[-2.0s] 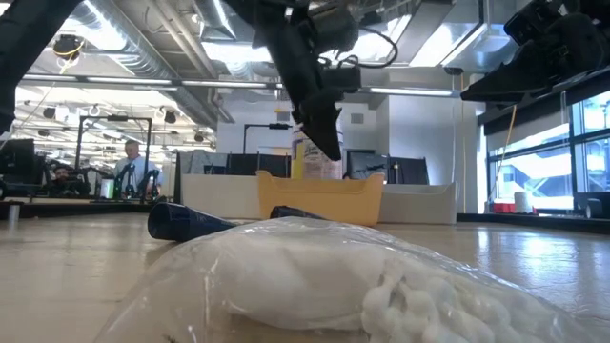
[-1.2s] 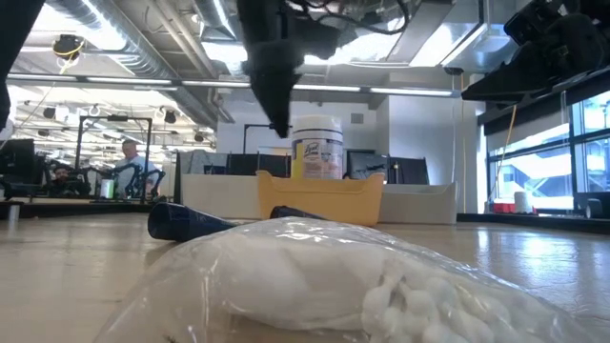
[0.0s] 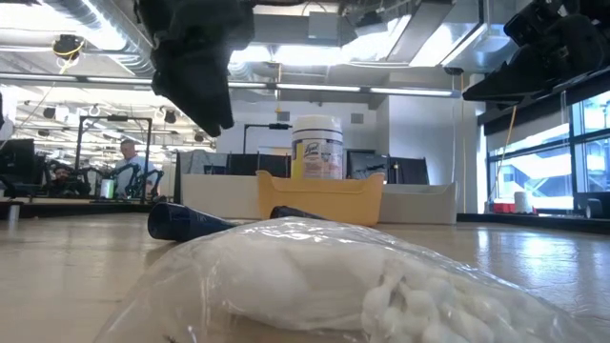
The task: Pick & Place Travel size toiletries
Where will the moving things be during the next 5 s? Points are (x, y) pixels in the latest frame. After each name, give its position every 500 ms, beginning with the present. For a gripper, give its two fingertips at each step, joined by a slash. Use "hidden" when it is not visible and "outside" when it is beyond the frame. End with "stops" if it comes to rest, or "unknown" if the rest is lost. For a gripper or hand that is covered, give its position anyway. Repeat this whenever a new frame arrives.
dark blue shave butter tube: (193, 224) (193, 224) (193, 224) (193, 224) (193, 224) (192, 224) (186, 223) (178, 219) (189, 197) (250, 144) (308, 92)
robot's left gripper: (216, 134)/(227, 127) (213, 175)/(227, 168) (218, 205)/(233, 202) (217, 218)/(237, 215) (212, 234)/(233, 236) (205, 234)/(223, 241) (202, 234)/(215, 240) (198, 230)/(207, 235) (203, 209)/(213, 210) (272, 165)/(283, 154) (359, 70)/(362, 27)
robot's right gripper: (466, 94)/(463, 97) (466, 95)/(463, 97) (467, 94)/(463, 98) (467, 94)/(462, 98) (468, 93)/(461, 99) (469, 93)/(461, 99) (469, 92)/(460, 99) (469, 92)/(460, 99) (469, 92)/(461, 99) (458, 57)/(452, 70) outside/(459, 10)

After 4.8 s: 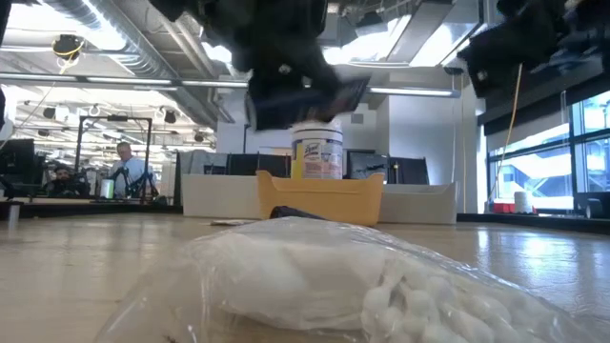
dark blue shave butter tube: (305, 104) (313, 73) (322, 42) (330, 11) (335, 11) (339, 10) (340, 10) (341, 10) (345, 14) (349, 19) (354, 24)
robot's left gripper: (328, 118)/(336, 90) outside outside outside outside outside outside outside outside (381, 10)/outside (378, 15)/outside
robot's right gripper: (468, 41)/(457, 54) outside outside outside outside outside outside outside outside outside outside

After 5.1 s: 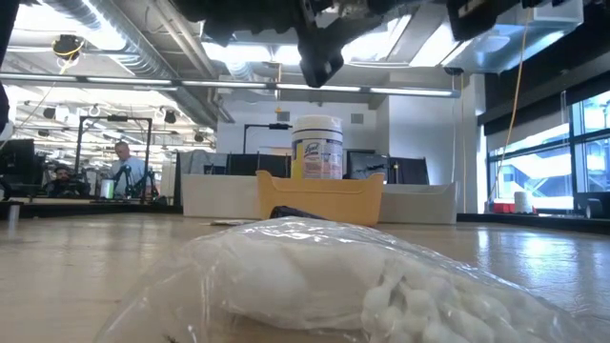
dark blue shave butter tube: (355, 25) (375, 41) (374, 64) (370, 81) (369, 83) (367, 84) hidden hidden hidden hidden hidden
robot's left gripper: (378, 19)/outside (383, 58)/(382, 9) (383, 61)/(382, 16) (381, 69)/(387, 34) (383, 55)/(385, 41) (384, 46)/(384, 45) (369, 31)/(370, 30) outside outside outside outside
robot's right gripper: outside (429, 3)/(429, 3) (399, 34)/(399, 34) (393, 49)/(393, 49) (391, 51)/(391, 51) (391, 51)/(391, 52) (460, 58)/(450, 74) outside/(402, 26) outside outside outside/(332, 0)

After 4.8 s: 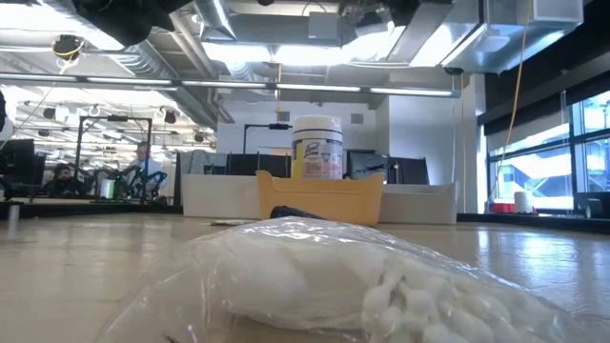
dark blue shave butter tube: hidden hidden hidden hidden hidden hidden (398, 69) (389, 62) (361, 30) hidden hidden
robot's left gripper: outside outside outside outside outside outside (274, 41)/(270, 16) (297, 98)/(300, 81) (304, 96)/(314, 86) (308, 25)/(318, 10) outside
robot's right gripper: outside outside/(330, 2) outside outside outside/(334, 7) (370, 7)/(363, 32) (394, 30)/(387, 52) (391, 25)/(383, 46) outside/(360, 2) outside outside

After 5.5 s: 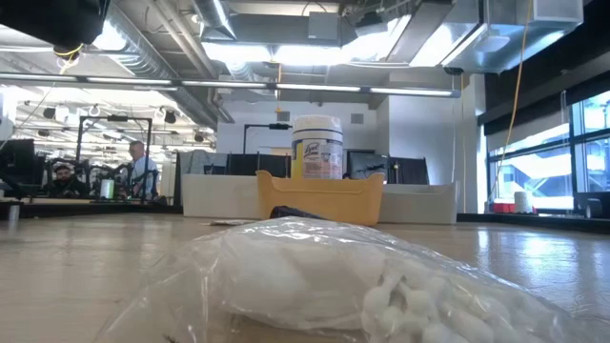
dark blue shave butter tube: hidden hidden hidden hidden hidden hidden hidden hidden hidden (255, 10) (254, 53)
robot's left gripper: outside outside outside outside outside outside outside outside outside (268, 8)/(268, 8) (255, 52)/(255, 52)
robot's right gripper: outside outside outside outside outside outside (414, 54)/(406, 80) (423, 84)/(420, 91) (421, 86)/(420, 87) stops

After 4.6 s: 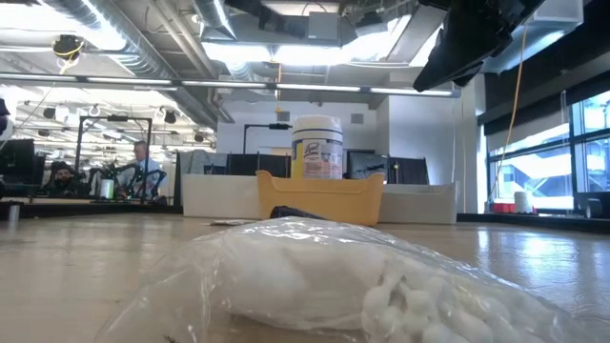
dark blue shave butter tube: (255, 10) (254, 64) (253, 87) (251, 95) (250, 111) (242, 134) (234, 155) (242, 162) (243, 164) (226, 172) (228, 181)
robot's left gripper: (265, 17)/(265, 17) (250, 62)/(250, 62) (236, 86)/(236, 86) (252, 71)/(252, 71) (247, 94)/(247, 94) (238, 114)/(238, 114) (230, 134)/(230, 134) (234, 142)/(234, 142) (238, 143)/(238, 143) (224, 154)/(224, 154) (225, 164)/(225, 164)
robot's right gripper: (416, 88)/(416, 89) (414, 81)/(414, 81) (415, 42)/(415, 43) (413, 46)/(413, 46) (414, 45)/(413, 46) (414, 45)/(413, 46) (412, 42)/(411, 43) (411, 39)/(411, 40) stops

